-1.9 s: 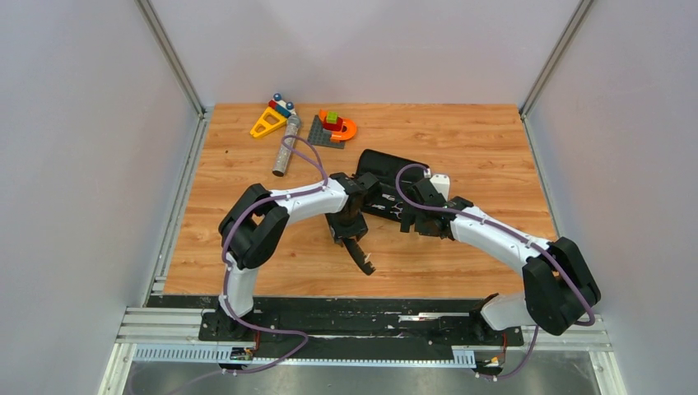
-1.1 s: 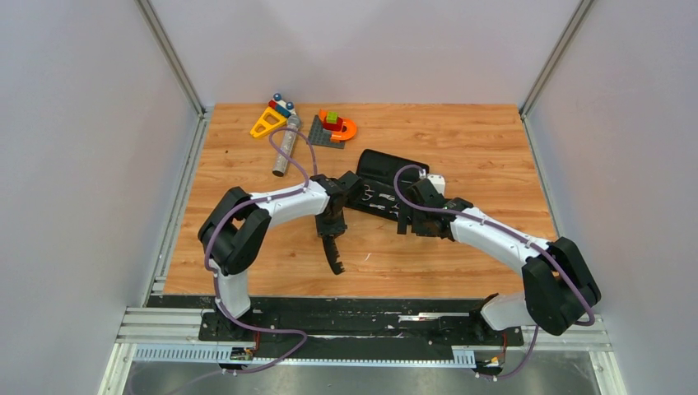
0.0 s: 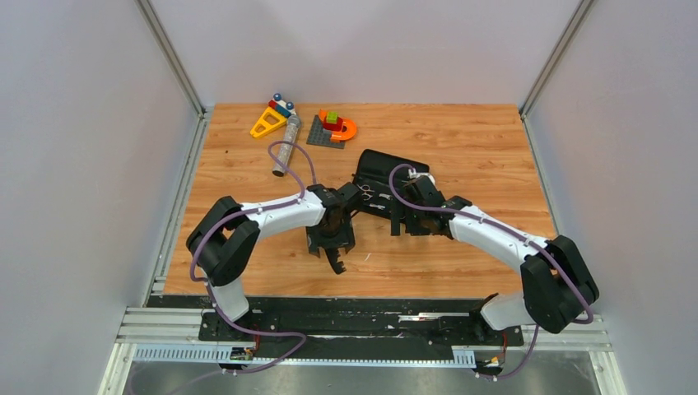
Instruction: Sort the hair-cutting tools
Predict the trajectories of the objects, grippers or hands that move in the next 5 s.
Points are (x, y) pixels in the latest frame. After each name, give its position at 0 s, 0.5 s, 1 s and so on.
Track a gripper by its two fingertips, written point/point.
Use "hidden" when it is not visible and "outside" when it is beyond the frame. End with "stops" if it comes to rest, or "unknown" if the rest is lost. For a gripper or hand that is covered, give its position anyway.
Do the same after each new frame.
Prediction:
robot's left gripper: (321, 255)/(346, 251) (310, 270)/(333, 268) (305, 270)/(328, 271) (309, 273)/(327, 276) (311, 273)/(327, 276) (313, 273)/(326, 276) (314, 273)/(326, 275) (316, 273)/(325, 275) (321, 275)/(325, 275) (312, 275)/(328, 276) (308, 269)/(329, 271)
robot's right gripper: (393, 231)/(423, 230) (394, 234)/(424, 235) (393, 231)/(422, 232) (387, 236)/(414, 236) (382, 233)/(408, 234) (378, 235)/(402, 236) (375, 234)/(399, 236) (361, 229)/(383, 235) (344, 233)/(361, 245) (333, 236)/(348, 250) (334, 236)/(349, 249)

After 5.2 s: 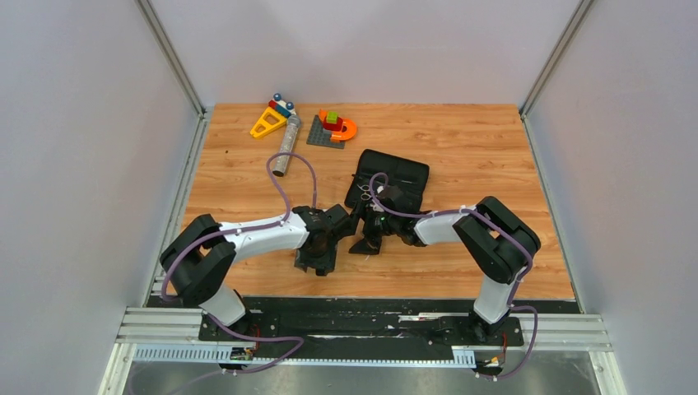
black comb: (323, 243) (325, 244) (326, 244) (326, 244) (326, 245) (327, 245) (329, 245) (329, 244) (330, 243) (340, 235) (359, 224)
robot's left gripper: (307, 270)/(327, 272) (312, 273)/(332, 275) (315, 272)/(336, 272) (314, 277)/(335, 277) (320, 278)/(333, 278) (320, 279)/(334, 279) (321, 279)/(330, 279) (326, 278)/(334, 278) (329, 278)/(337, 277) (305, 259)/(333, 254) (300, 204)/(327, 200)
robot's right gripper: (334, 235)/(349, 249) (329, 232)/(344, 247) (329, 232)/(344, 247) (330, 232)/(344, 247) (331, 231)/(344, 247) (332, 231)/(344, 248) (329, 231)/(341, 248) (323, 232)/(336, 249) (326, 243)/(329, 246) (334, 241)/(335, 241) (348, 224)/(349, 224)

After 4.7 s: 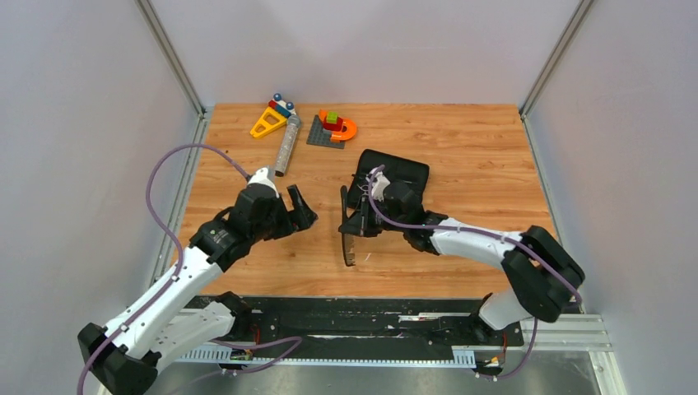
black comb: (347, 226) (371, 223) (400, 170) (406, 156) (406, 154) (403, 158) (332, 178) (287, 211) (282, 211) (279, 212) (295, 213)
black zip case with scissors: (387, 187) (387, 187) (387, 187) (387, 187) (387, 187) (387, 187) (387, 187) (387, 187) (377, 193) (366, 201) (351, 226)
robot's left gripper: (290, 225)/(317, 217) (321, 190)/(345, 190) (347, 194)/(363, 190) (366, 199)/(377, 191) (375, 184)/(379, 179) (380, 180)/(380, 180) (329, 181)/(329, 181) (287, 210)/(287, 210) (276, 220)/(276, 220) (278, 212)/(278, 212) (288, 212)/(288, 212)
robot's right gripper: (340, 228)/(341, 228) (362, 218)/(363, 217) (387, 177)/(388, 177) (394, 157)/(394, 158) (393, 156)/(394, 156) (395, 158)/(397, 159) (375, 167)/(404, 171) (357, 195)/(378, 189) (348, 209)/(362, 203) (349, 241)/(360, 235) (349, 249)/(363, 241)

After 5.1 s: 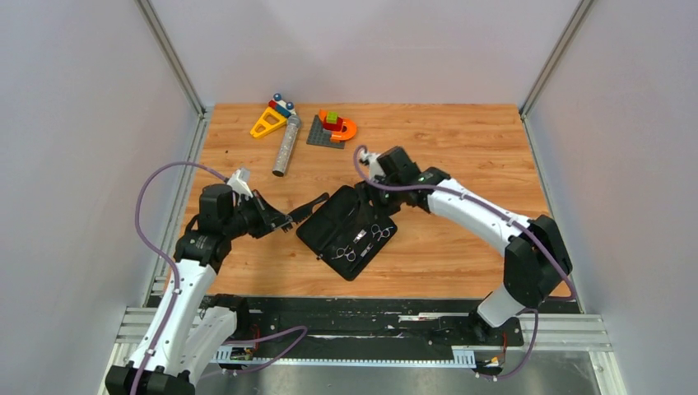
black comb: (299, 214) (304, 225) (306, 227) (306, 228) (310, 225) (316, 220) (323, 211) (326, 200) stops
black zip case with scissors: (347, 232) (347, 232) (347, 232) (346, 234) (346, 233) (345, 232) (338, 228) (334, 221) (332, 220) stops
robot's left gripper: (290, 218)/(290, 218) (290, 230)/(290, 230) (289, 235)/(289, 235) (287, 238)/(287, 238) (290, 239)/(290, 239) (294, 232)/(294, 232) (303, 224)/(303, 224) (304, 206)/(304, 206) (302, 197)/(303, 197) (302, 194)/(305, 194) (286, 193)/(310, 191)
robot's right gripper: (359, 221)/(373, 215) (377, 214)/(386, 212) (382, 214)/(383, 214) (382, 214)/(383, 213) (382, 214)/(383, 214) (381, 214)/(381, 214) (374, 221)/(375, 221) (369, 227)/(369, 226) (366, 229)/(367, 228) (361, 234)/(362, 233) (359, 244)/(363, 240)

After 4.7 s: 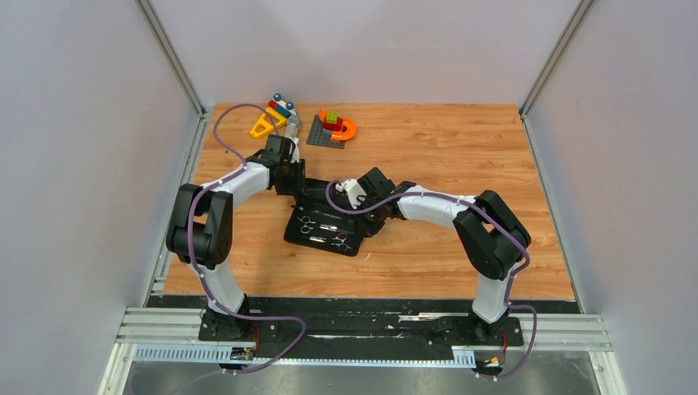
black comb: (326, 194) (326, 197) (326, 201) (331, 207) (335, 216) (337, 220) (337, 220) (337, 220) (337, 221) (338, 221) (330, 218)
black zip case with scissors: (328, 217) (327, 220) (326, 223) (333, 229) (337, 239) (339, 243) (339, 243) (339, 243) (338, 245) (338, 245) (335, 238)
robot's left gripper: (295, 193)/(307, 193) (278, 192)/(304, 187) (275, 230)/(300, 222) (291, 247)/(298, 245) (290, 246)/(304, 241) (295, 226)/(303, 223) (304, 212)/(304, 212) (310, 215)/(311, 215) (303, 219)/(325, 214) (275, 187)/(303, 179) (254, 204)/(282, 194)
robot's right gripper: (360, 236)/(360, 236) (358, 238)/(366, 232) (352, 225)/(365, 221) (367, 235)/(369, 234) (375, 247)/(376, 247) (375, 247)/(376, 247) (375, 247)/(376, 247) (374, 247)/(375, 247) (373, 248)/(379, 244) (356, 273)/(375, 252) (366, 267)/(387, 247)

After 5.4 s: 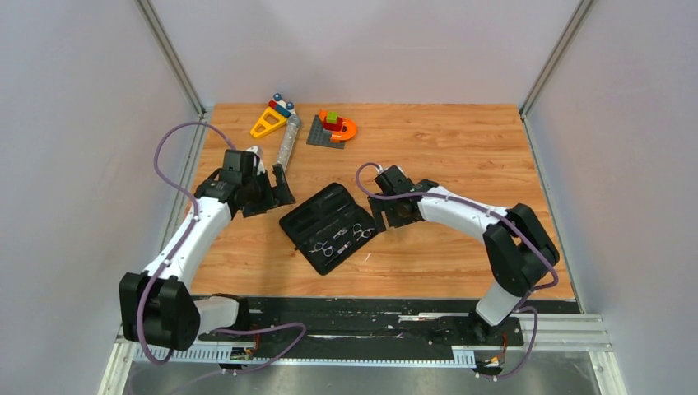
black zip case with scissors: (329, 228) (329, 228) (329, 229) (332, 232) (340, 237) stops
robot's left gripper: (267, 209)/(293, 200) (287, 198)/(311, 190) (297, 213)/(319, 205) (311, 215)/(332, 208) (340, 235)/(359, 228) (342, 239)/(362, 230) (313, 215)/(335, 208) (313, 238)/(331, 230) (327, 240)/(338, 234) (328, 244)/(335, 239) (328, 244)/(333, 239)
robot's right gripper: (383, 227)/(409, 220) (358, 236)/(380, 243) (357, 223)/(374, 235) (354, 215)/(370, 225) (362, 218)/(373, 231) (365, 223)/(371, 231) (364, 223)/(367, 226) (354, 206)/(356, 207) (355, 206)/(358, 206) (364, 223)/(374, 222) (353, 266)/(360, 265)

